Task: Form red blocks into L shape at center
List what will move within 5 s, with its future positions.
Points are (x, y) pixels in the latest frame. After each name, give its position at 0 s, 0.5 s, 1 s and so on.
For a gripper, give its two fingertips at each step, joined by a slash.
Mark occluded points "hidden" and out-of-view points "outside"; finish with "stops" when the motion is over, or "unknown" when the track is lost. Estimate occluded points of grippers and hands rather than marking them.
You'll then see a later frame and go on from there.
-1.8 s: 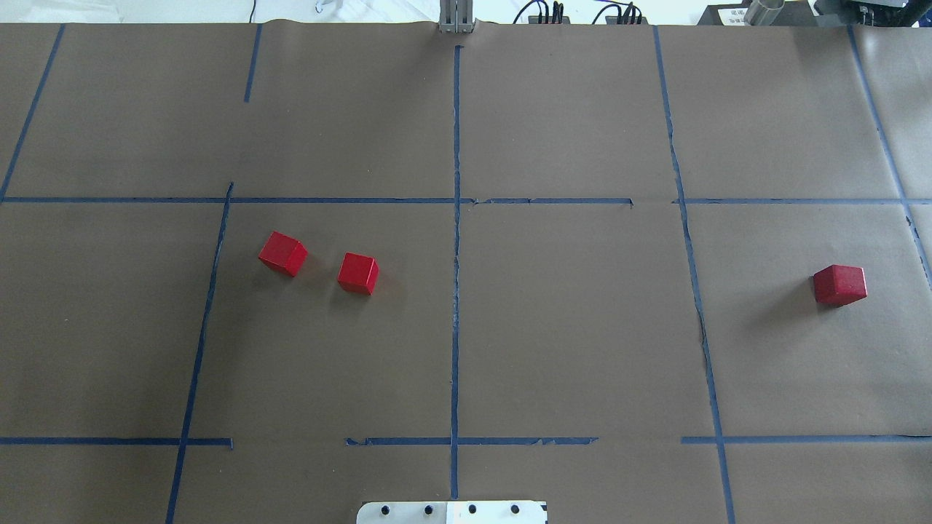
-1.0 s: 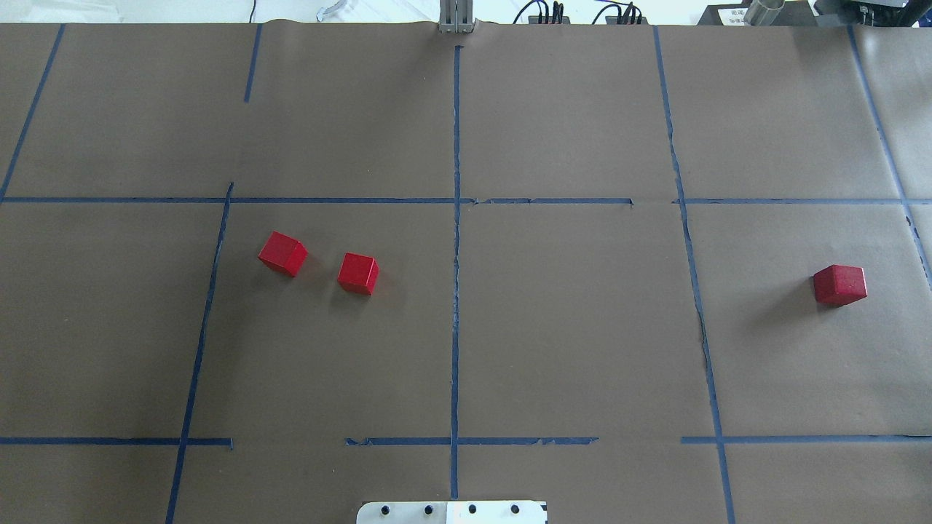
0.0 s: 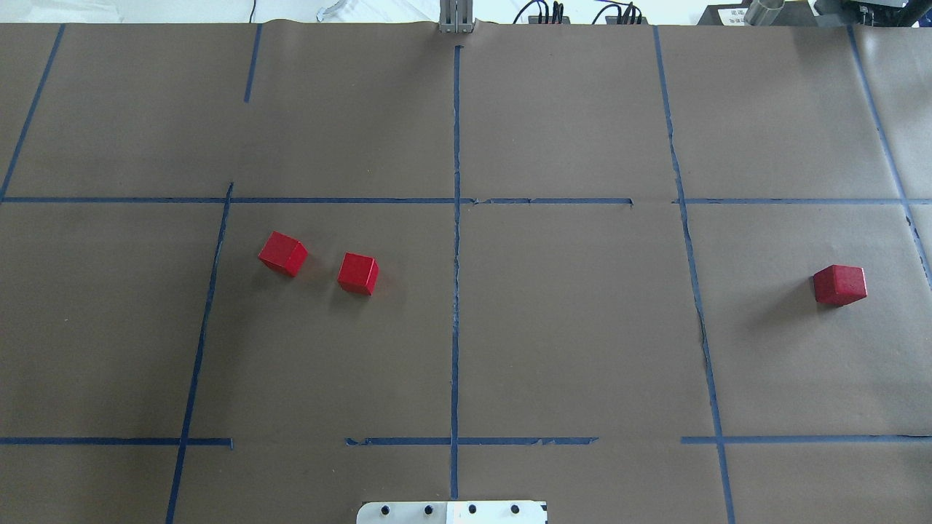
red cube: (840, 285) (840, 285) (840, 285) (840, 285) (840, 285) (840, 285) (840, 285) (801, 271) (707, 280) (585, 301) (463, 322)
robot's right gripper: outside outside (905, 280)/outside (846, 263)/(901, 266) (827, 270)/(880, 278) (829, 279)/(883, 288) (821, 285)/(868, 291) (798, 271)/(829, 274) (675, 276)/(704, 277) (517, 312)/(549, 315) (448, 321)/(480, 324)

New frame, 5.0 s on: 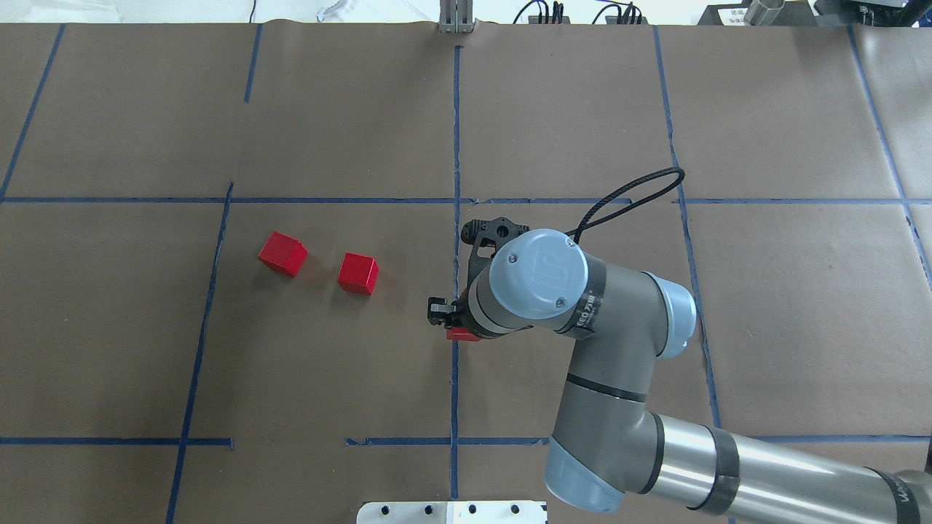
robot's left gripper: outside outside outside outside outside outside outside/(1, 215) (174, 222)/(223, 225) (313, 262)/(365, 271) (336, 272)/(388, 279) (345, 265)/(391, 272)
robot's right gripper: (448, 321)/(480, 324) (439, 318)/(471, 322) (441, 319)/(473, 323) (438, 318)/(472, 322) (431, 314)/(474, 319) (429, 290)/(489, 299) (506, 249)/(568, 262) (604, 224)/(666, 231) (627, 224)/(689, 229) stops

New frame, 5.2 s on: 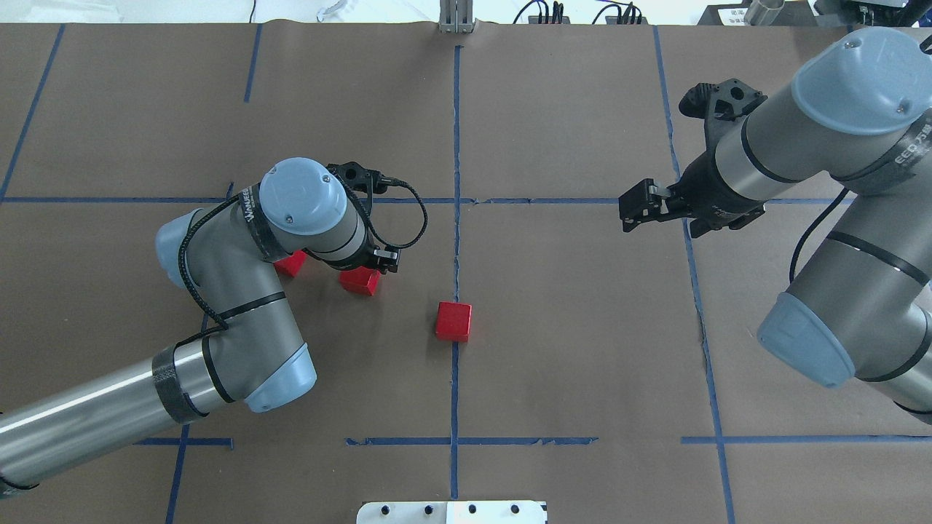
red cube: (361, 275) (397, 265) (428, 267) (456, 281) (457, 284) stops
robot's left gripper: (350, 266)/(388, 272) (376, 258)/(407, 261) (427, 257)/(459, 256) (446, 273)/(477, 273) (446, 278)/(477, 278) (444, 279)/(476, 279) (440, 281)/(471, 281) (433, 278)/(487, 278) (415, 248)/(472, 245) (310, 219)/(365, 222) (259, 201)/(310, 211)
robot's right gripper: (627, 226)/(689, 232) (622, 232)/(683, 237) (629, 225)/(691, 230) (634, 226)/(696, 231) (634, 226)/(696, 231) (634, 227)/(696, 231) (634, 227)/(696, 231) (633, 226)/(695, 231) (636, 225)/(698, 229) (647, 231)/(709, 236) (647, 232)/(709, 237)

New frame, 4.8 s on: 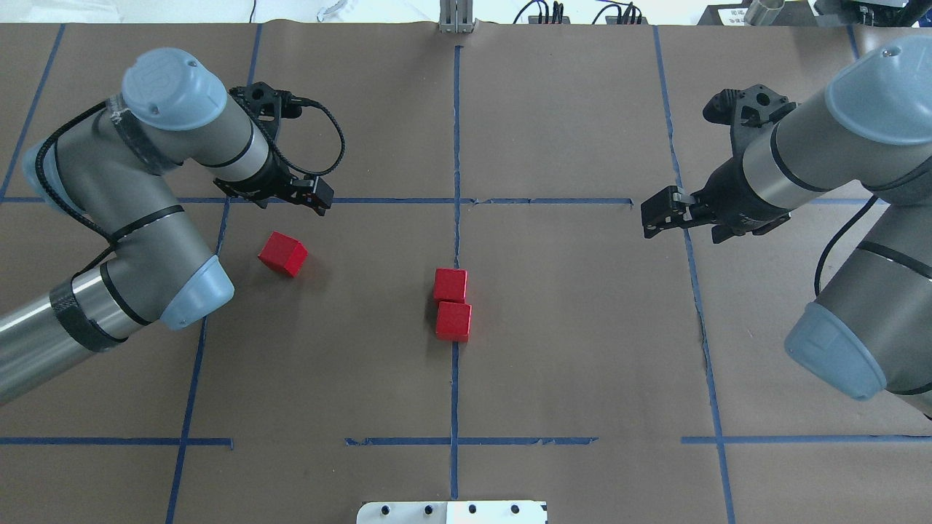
red cube: (282, 253) (282, 253) (282, 253) (282, 253) (284, 253) (285, 253) (301, 260) (348, 281) (382, 295) (393, 269) (408, 268)
robot's left gripper: (270, 206)/(322, 213) (259, 212)/(310, 222) (271, 238)/(322, 246) (265, 241)/(315, 252) (264, 245)/(311, 256) (274, 249)/(305, 256) (290, 245)/(321, 244) (350, 289)/(374, 267) (370, 310)/(384, 280) (385, 290)/(391, 258) (400, 287)/(404, 256)
robot's right gripper: (648, 232)/(710, 237) (646, 232)/(708, 237) (647, 232)/(709, 237) (648, 232)/(710, 237) (653, 233)/(716, 238) (660, 234)/(723, 239) (665, 228)/(728, 234) stops

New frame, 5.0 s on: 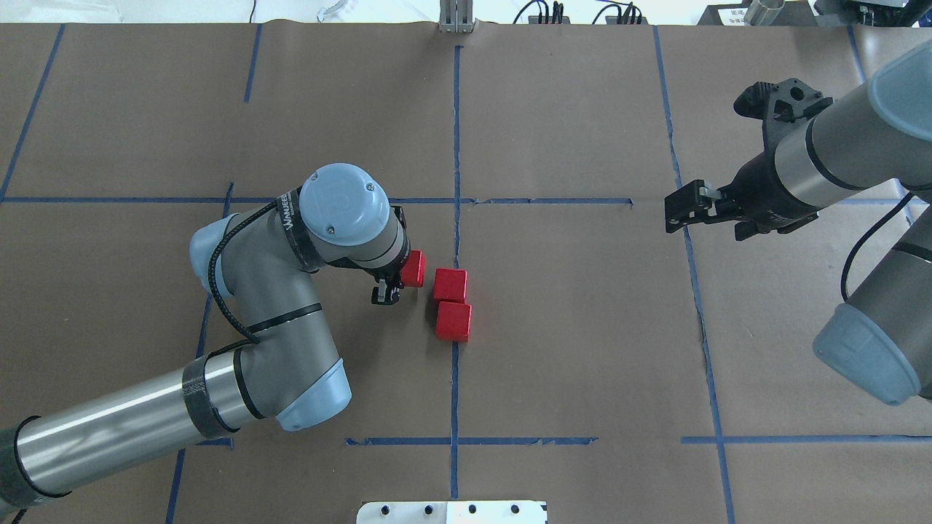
red cube: (408, 268) (412, 272) (416, 278) (418, 284) stops
robot's left gripper: (400, 287)/(404, 256) (406, 294)/(409, 263) (411, 295)/(413, 264) (415, 305)/(418, 274) (415, 307)/(418, 276) (415, 313)/(419, 261) (418, 299)/(423, 246) (356, 261)/(379, 209) (191, 238)/(241, 197) outside/(58, 201) outside
robot's right gripper: (669, 227)/(733, 234) (669, 227)/(732, 234) (668, 227)/(732, 234) (668, 227)/(732, 234) (668, 227)/(732, 234) (668, 228)/(732, 235) (669, 228)/(732, 235) (694, 212)/(758, 220) (753, 185)/(815, 189) (872, 160)/(930, 157) outside

